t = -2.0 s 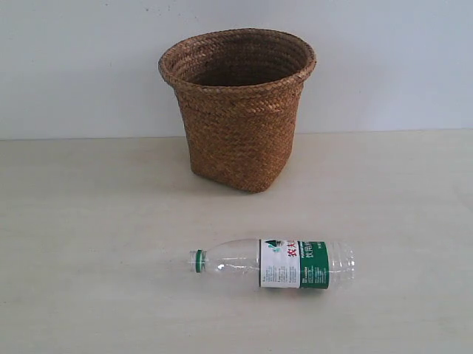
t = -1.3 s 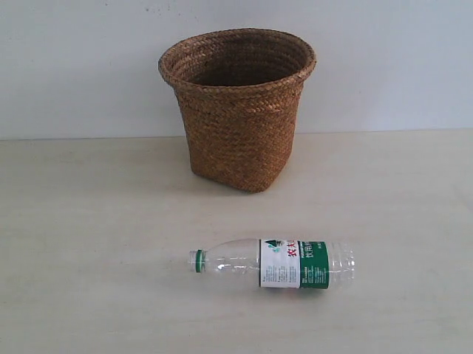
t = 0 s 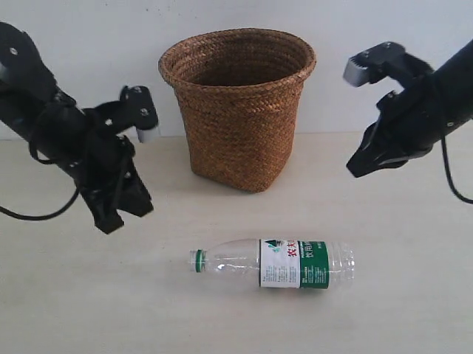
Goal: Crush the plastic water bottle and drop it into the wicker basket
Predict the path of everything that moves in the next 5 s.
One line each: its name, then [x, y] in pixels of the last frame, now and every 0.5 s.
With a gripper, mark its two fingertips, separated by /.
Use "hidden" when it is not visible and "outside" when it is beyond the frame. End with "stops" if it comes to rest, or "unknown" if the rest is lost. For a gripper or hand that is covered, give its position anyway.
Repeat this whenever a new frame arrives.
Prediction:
robot's left gripper: [148, 203]/[149, 211] [200, 232]/[196, 280] [209, 246]/[203, 293] [214, 258]/[211, 283] [209, 263]/[208, 287] [209, 264]/[208, 287] [209, 263]/[209, 286] [210, 262]/[211, 285] [209, 263]/[209, 285] stops
robot's right gripper: [349, 171]/[349, 171] [321, 213]/[321, 213] [320, 223]/[320, 223] [319, 225]/[320, 224] [298, 226]/[298, 226] [294, 243]/[294, 243] [294, 263]/[294, 263] [296, 270]/[296, 270] [285, 218]/[285, 218] [256, 253]/[256, 253] [250, 265]/[251, 265]

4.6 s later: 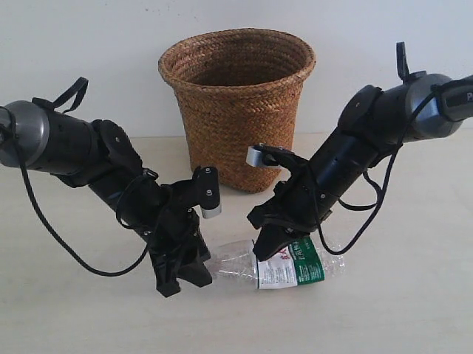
clear plastic water bottle: [268, 264] [263, 264] [266, 265] [268, 265] [271, 265] [269, 266] [267, 267] [268, 267] [273, 268] [271, 265] [277, 248]
robot's right gripper: [255, 255]/[255, 255] [250, 267]/[250, 267] [260, 275]/[260, 275] [272, 242]/[273, 242] [307, 201]/[307, 201] [252, 241]/[252, 241] [250, 262]/[250, 262] [259, 269]/[259, 269] [268, 258]/[268, 258] [294, 203]/[294, 203] [369, 227]/[369, 227]

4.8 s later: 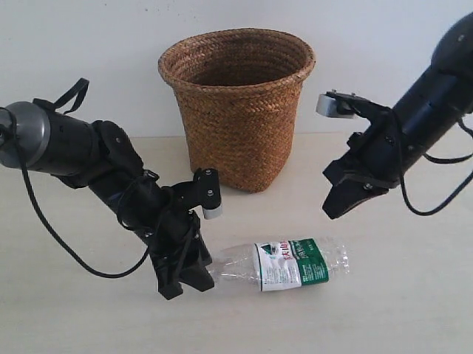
clear plastic water bottle: [271, 265] [274, 185] [256, 17] [242, 119] [238, 130] stops
robot's left gripper: [209, 268]/[209, 291] [212, 223]/[211, 246] outside/[213, 32] [191, 11]/[215, 45] [173, 44]/[175, 46] [86, 99]/[88, 101] [42, 133]/[45, 135] outside outside outside outside
robot's right gripper: [325, 213]/[325, 213] [408, 237]/[408, 237] [374, 229]/[374, 229] [374, 227]/[375, 227] [366, 190]/[366, 190] [432, 162]/[432, 162] outside outside outside outside outside

